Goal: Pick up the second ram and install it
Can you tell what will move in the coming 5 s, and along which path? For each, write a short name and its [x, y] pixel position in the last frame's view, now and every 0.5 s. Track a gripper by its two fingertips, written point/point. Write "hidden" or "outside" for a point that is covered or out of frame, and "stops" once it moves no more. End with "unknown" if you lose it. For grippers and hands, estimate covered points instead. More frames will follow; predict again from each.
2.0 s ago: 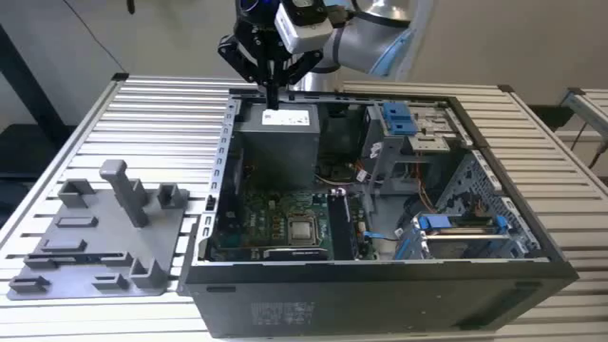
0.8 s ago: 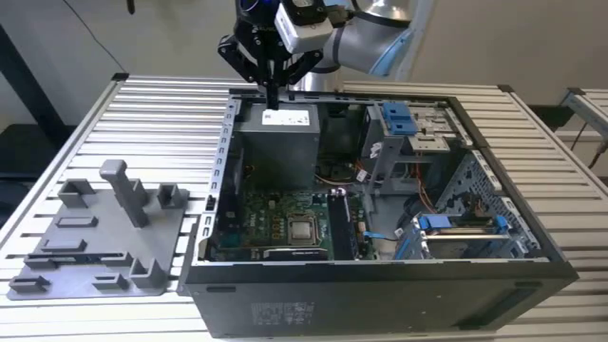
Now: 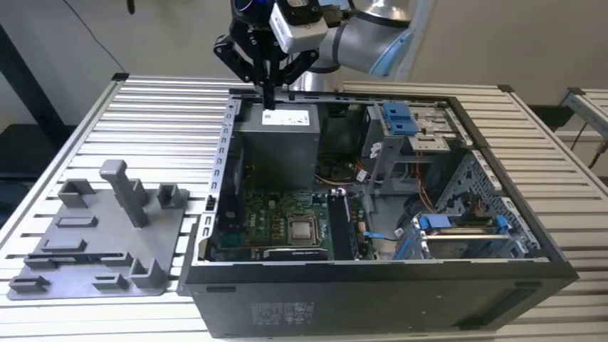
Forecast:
gripper: [269, 105]/[269, 105] [264, 105]/[264, 105] [258, 105]/[257, 105] [252, 106]/[252, 105] [248, 106]/[247, 106] [244, 106]/[243, 106] [240, 106]/[239, 106] [236, 106]/[236, 106] [233, 106]/[233, 106] [230, 106]/[229, 106] [226, 107]/[226, 107]

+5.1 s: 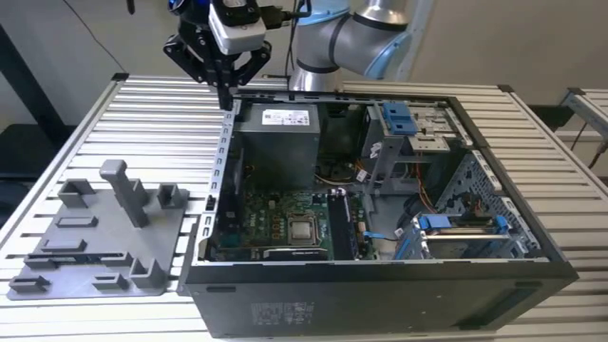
gripper: [226, 107]/[225, 107] [223, 107]/[223, 107] [221, 107]/[220, 107] [214, 107]/[214, 107] [211, 107]/[211, 107] [208, 108]/[207, 108] [204, 108]/[204, 108] [201, 108]/[201, 108] [198, 108]/[197, 108] [194, 108]/[193, 108] [190, 108]/[190, 108]

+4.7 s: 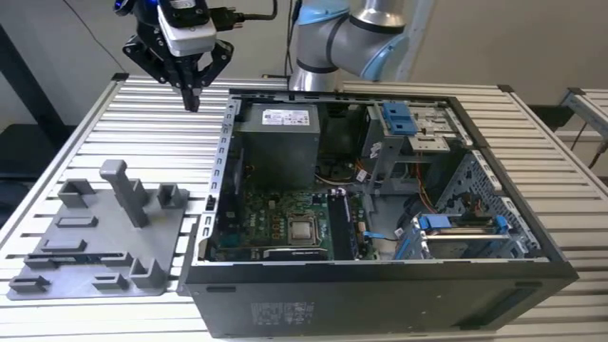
gripper: [192, 108]/[192, 108] [189, 109]/[188, 108] [185, 109]/[185, 109] [181, 109]/[181, 109] [177, 109]/[176, 109] [171, 109]/[171, 109] [166, 109]/[166, 109] [161, 110]/[160, 110] [154, 110]/[154, 110] [147, 110]/[146, 110] [139, 110]/[138, 110]

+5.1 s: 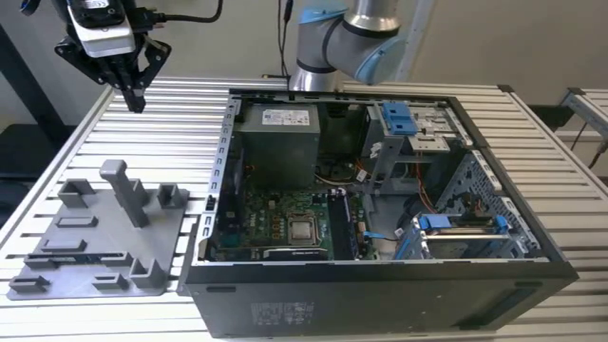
gripper: [137, 110]/[137, 110] [130, 111]/[130, 111] [122, 111]/[122, 111] [115, 111]/[114, 111] [107, 111]/[107, 111] [99, 112]/[99, 112] [92, 112]/[92, 112] [86, 112]/[86, 112] [85, 112]/[85, 112] [82, 112]/[82, 112] [75, 112]/[74, 112]

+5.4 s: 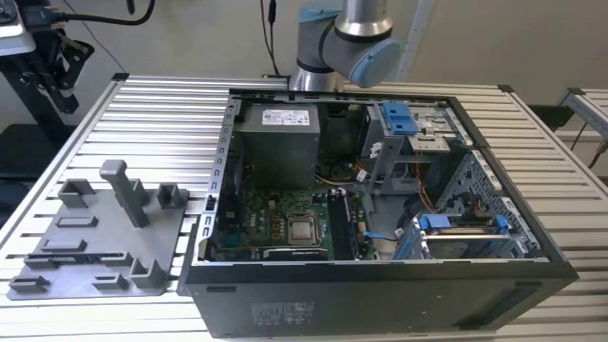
gripper: [69, 112]/[69, 112] [66, 113]/[65, 112] [66, 113]/[65, 112] [66, 113]/[65, 112] [65, 113]/[64, 113] [64, 116]/[64, 116] [64, 119]/[63, 119] [62, 121]/[61, 121] [62, 121]/[61, 121] [61, 122]/[60, 122] [58, 126]/[58, 126]

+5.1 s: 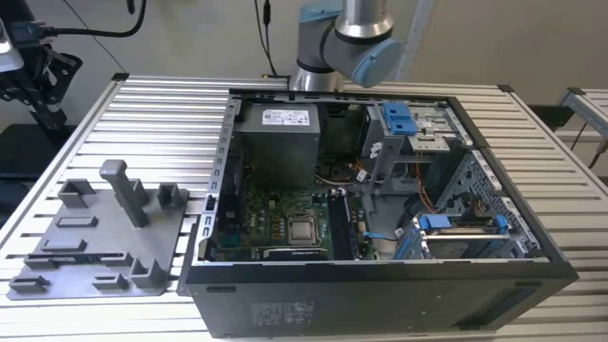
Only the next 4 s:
gripper: [57, 127]/[57, 127] [55, 132]/[54, 132] [51, 137]/[51, 137] [46, 142]/[45, 142] [41, 149]/[40, 149] [34, 159]/[33, 159] [26, 172]/[25, 172] [22, 180]/[21, 180] [20, 186]/[19, 186]

